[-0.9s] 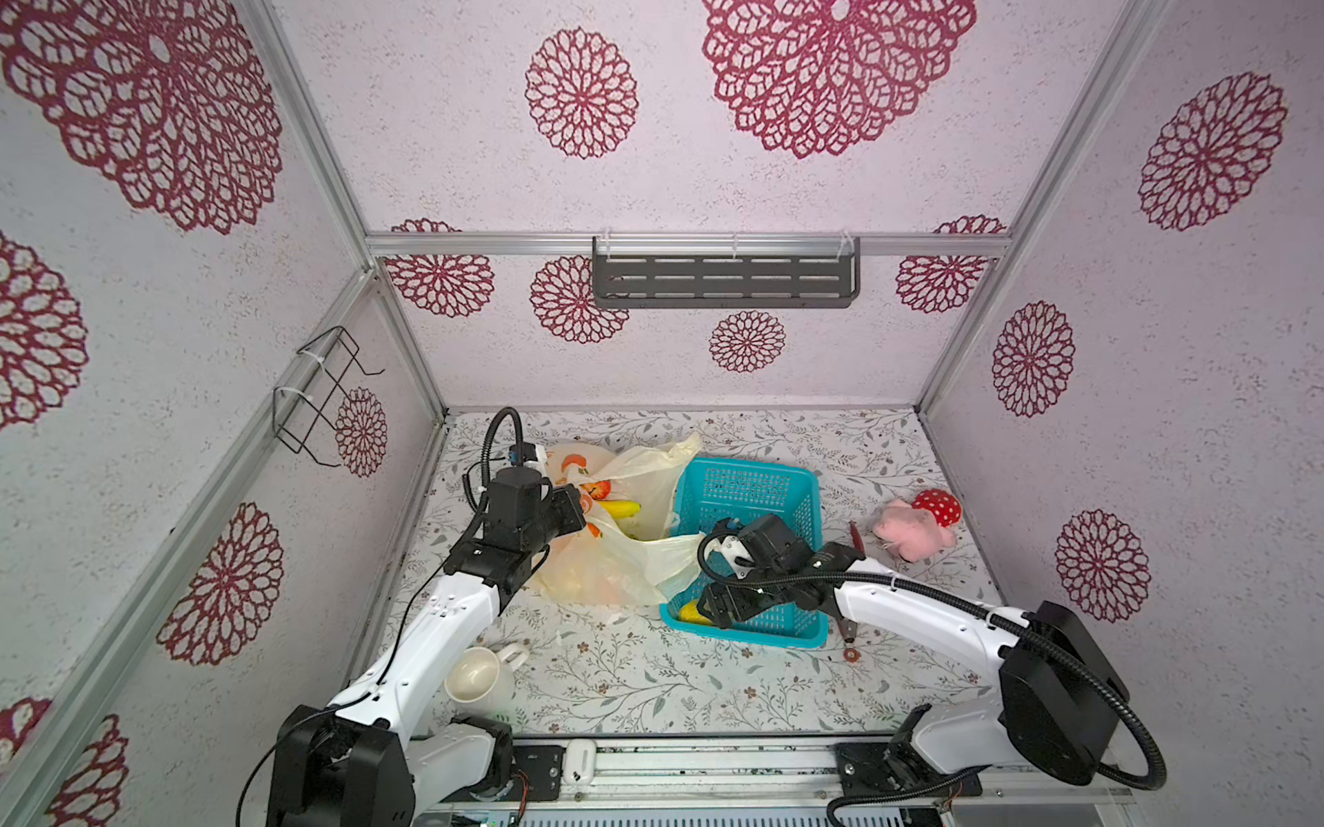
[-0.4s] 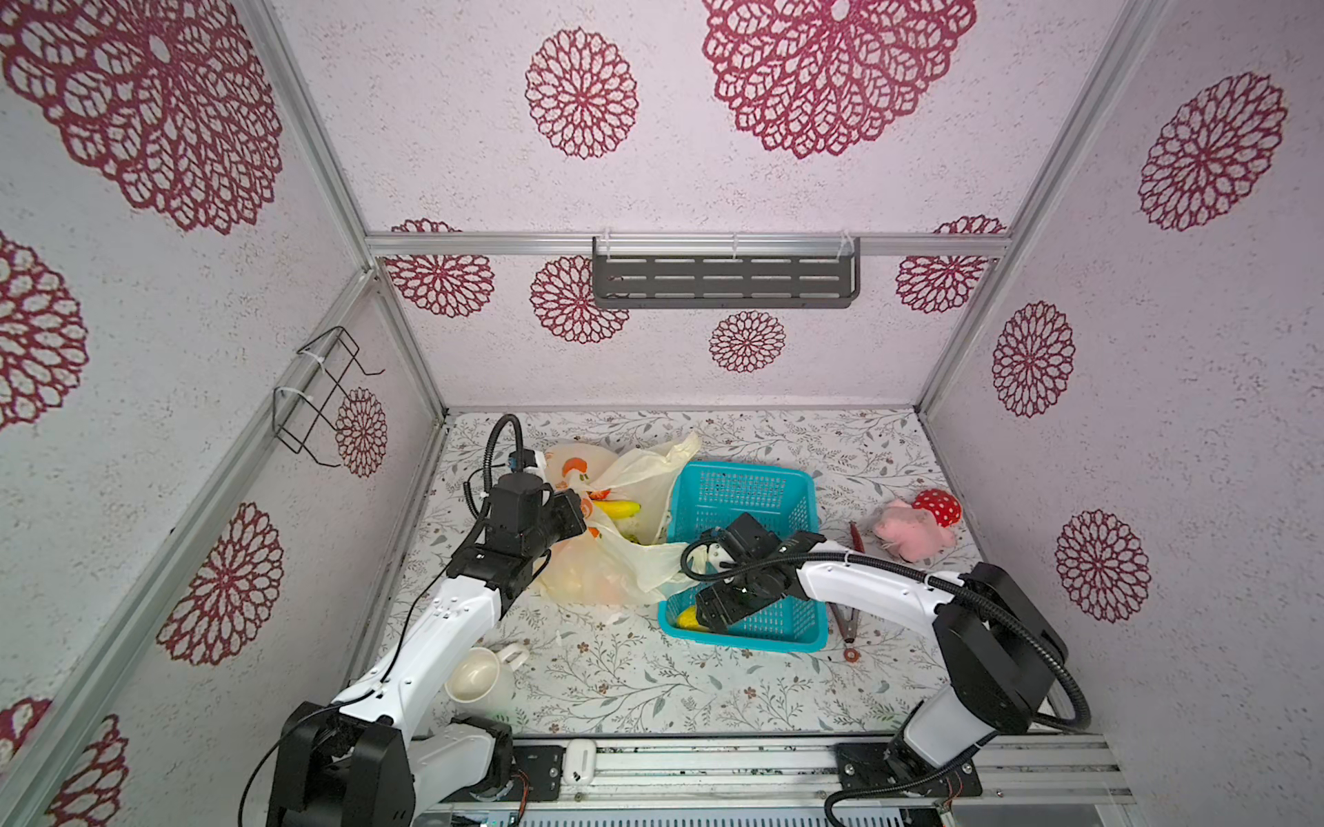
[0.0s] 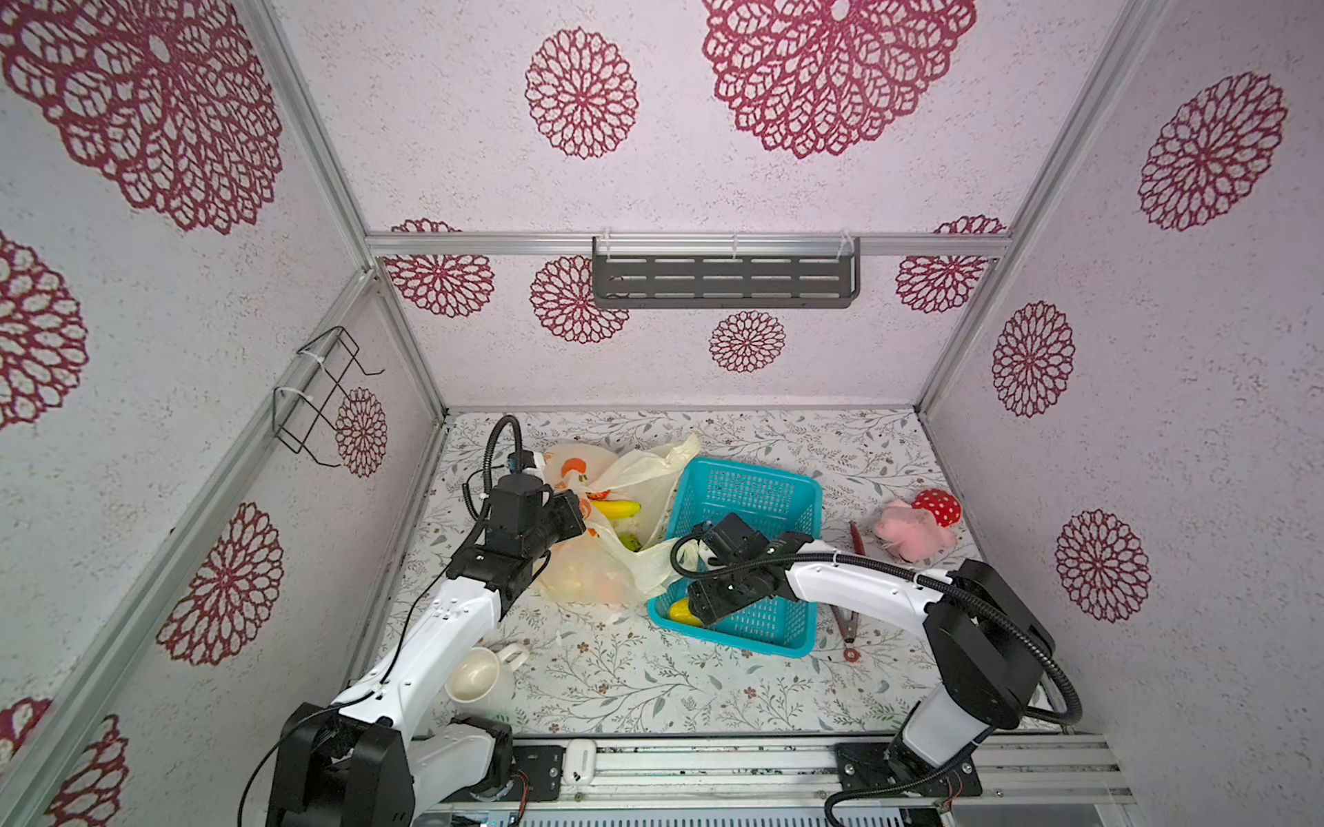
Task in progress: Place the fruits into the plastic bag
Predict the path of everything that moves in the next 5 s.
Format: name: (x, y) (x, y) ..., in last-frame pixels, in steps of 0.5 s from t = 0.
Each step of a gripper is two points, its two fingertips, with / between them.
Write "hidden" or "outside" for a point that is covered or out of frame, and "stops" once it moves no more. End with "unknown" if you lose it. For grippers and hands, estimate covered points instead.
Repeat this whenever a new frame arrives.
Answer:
yellow fruit: (687, 612) (708, 604) (715, 603) (718, 605) (734, 600) (753, 604) (759, 616) (739, 611) (691, 582) (643, 553) (628, 544)
robot's right gripper: (694, 610)/(727, 595) (722, 598)/(767, 588) (715, 600)/(759, 581) (712, 619)/(755, 602) (692, 587)/(735, 576) (716, 601)/(757, 588) (723, 607)/(764, 594) (733, 596)/(754, 591) (687, 503)/(707, 499) (585, 513)/(609, 503) (629, 498)/(666, 488)

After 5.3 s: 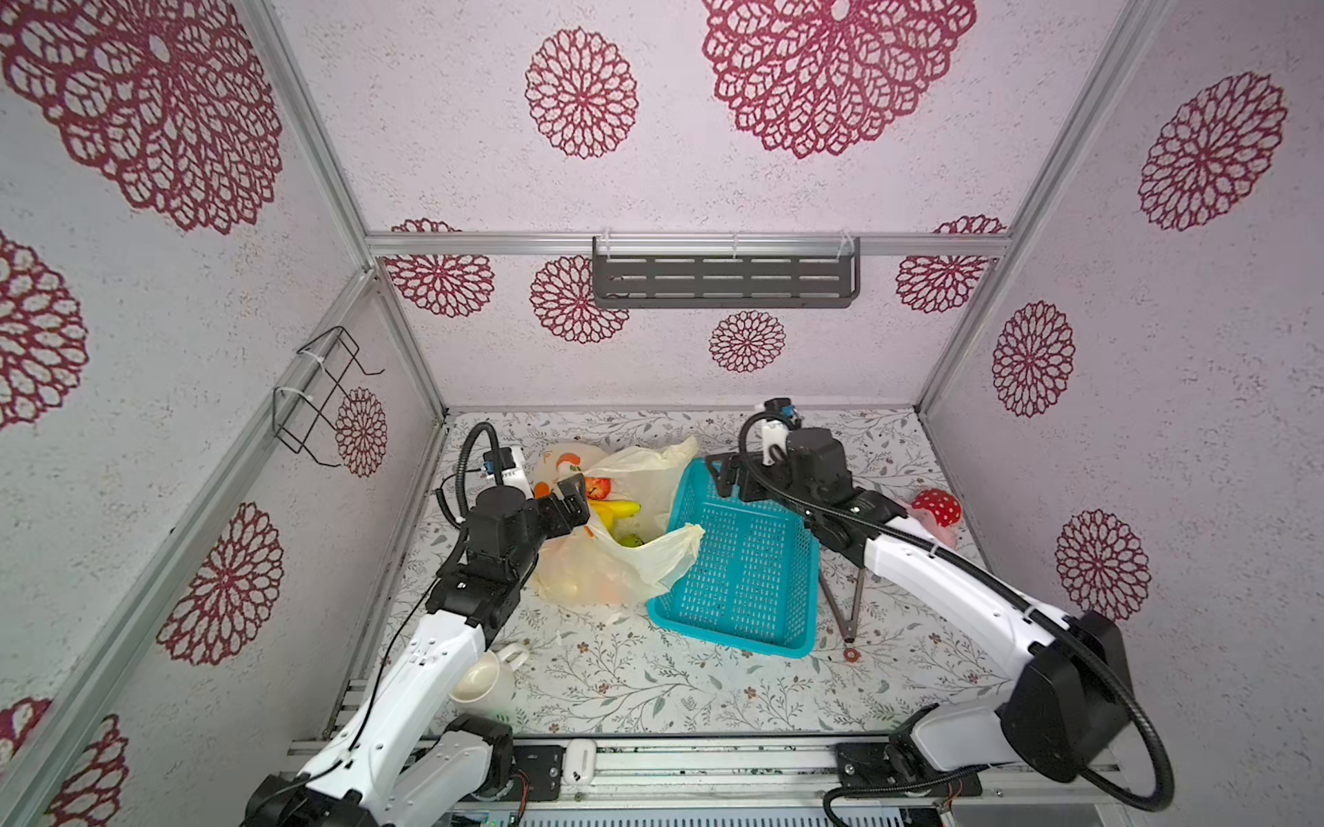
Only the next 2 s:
robot's left gripper: (533, 492)/(582, 478) (426, 516)/(485, 491) (429, 539)/(481, 516) (440, 539)/(490, 519) (442, 525)/(492, 505)
robot's right gripper: (709, 460)/(754, 457) (846, 528)/(903, 540) (868, 506)/(925, 519) (856, 522)/(910, 529) (859, 526)/(912, 535)

